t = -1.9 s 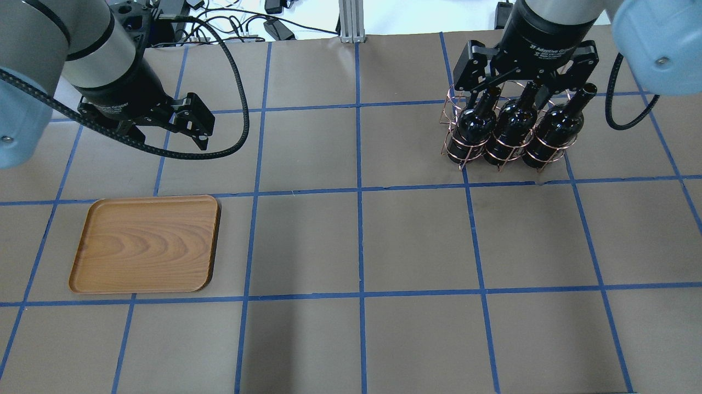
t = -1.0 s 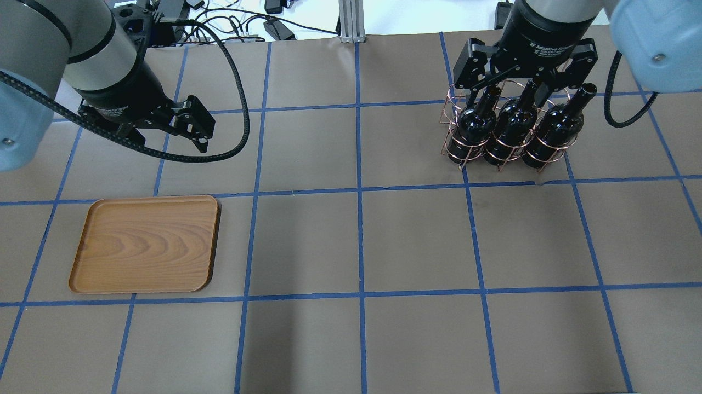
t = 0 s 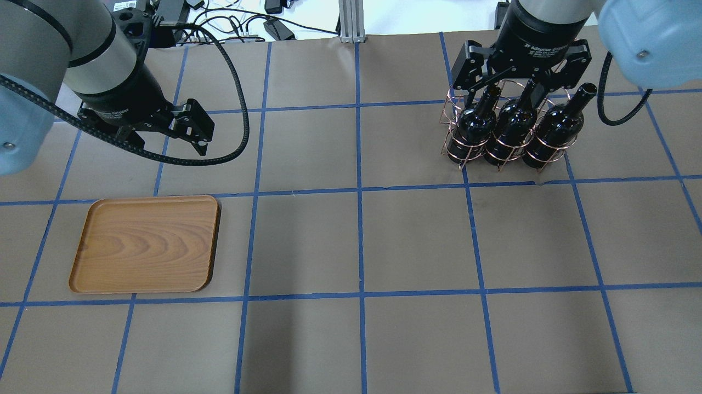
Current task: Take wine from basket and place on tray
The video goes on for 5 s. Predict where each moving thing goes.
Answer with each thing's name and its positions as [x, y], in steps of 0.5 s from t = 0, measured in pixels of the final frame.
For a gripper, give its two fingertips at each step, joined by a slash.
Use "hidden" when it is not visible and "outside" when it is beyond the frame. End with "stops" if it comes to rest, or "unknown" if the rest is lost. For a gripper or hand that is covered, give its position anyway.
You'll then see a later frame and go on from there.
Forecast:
dark wine bottle: [513, 125] [513, 125] [513, 125] [513, 125] [513, 125] [517, 122] [548, 96] [518, 136] [426, 160] [349, 165] [333, 174]
robot's left gripper: [144, 149]/[202, 150] [144, 149]/[202, 150] [144, 149]/[201, 150] [143, 149]/[201, 150] [143, 149]/[201, 150] [142, 148]/[200, 150] [141, 147]/[200, 149] [142, 146]/[200, 147] [131, 141]/[189, 143] [91, 135]/[150, 137] [86, 134]/[145, 136]
robot's right gripper: [470, 102]/[531, 102] [504, 81]/[560, 79] [516, 88]/[566, 84] [512, 89]/[553, 86] [521, 95]/[540, 94] [526, 91]/[543, 90] [561, 58]/[581, 56] [536, 95]/[559, 94] [419, 134]/[440, 136] [338, 141]/[356, 144] [319, 153]/[336, 155]

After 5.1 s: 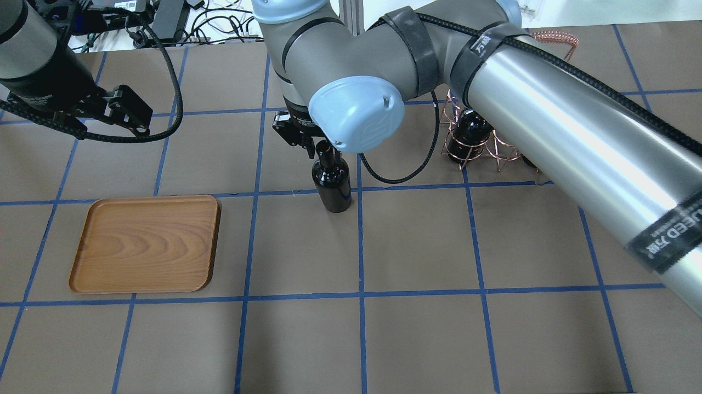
robot's left gripper: [86, 135]/[145, 137] [87, 138]/[146, 140] [105, 139]/[163, 142] [185, 126]/[239, 133] [258, 125]/[309, 136] [294, 129]/[341, 140] [301, 136]/[346, 146] [307, 145]/[342, 153] [312, 148]/[337, 155] [316, 151]/[334, 155] [306, 149]/[348, 159]
robot's right gripper: [317, 155]/[339, 157] [314, 144]/[363, 145] [365, 100]/[420, 100] [446, 71]/[504, 66] [482, 65]/[541, 57] [482, 72]/[541, 64] stops

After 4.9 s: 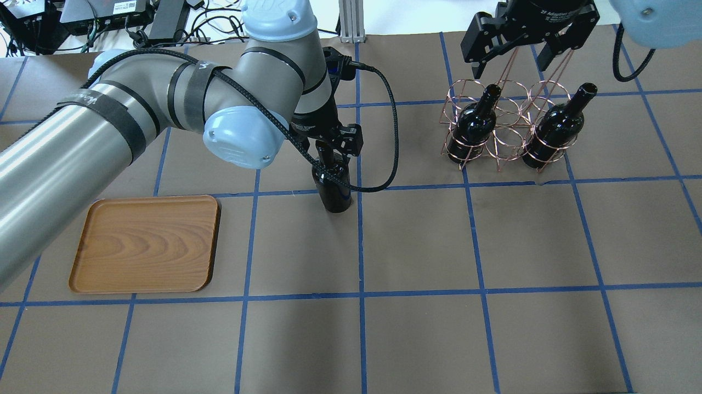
dark wine bottle: [331, 177] [331, 177] [334, 179] [319, 173] [263, 152] [191, 156] [150, 184] [124, 210] [120, 220] [121, 223] [122, 227]
robot's left gripper: [308, 150]/[345, 159] [309, 151]/[347, 160] [321, 159]/[341, 164] [317, 159]/[333, 164] [253, 128]/[270, 131] [167, 123]/[184, 127] [112, 155]/[127, 159] [99, 185]/[114, 190] [88, 195]/[102, 200] stops

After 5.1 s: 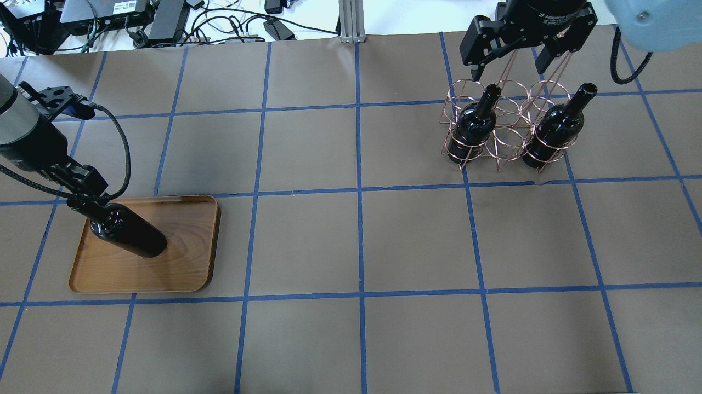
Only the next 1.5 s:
robot's left gripper: [86, 195]/[103, 201] [60, 182]/[102, 192] [48, 151]/[103, 152] [121, 139]/[180, 140]

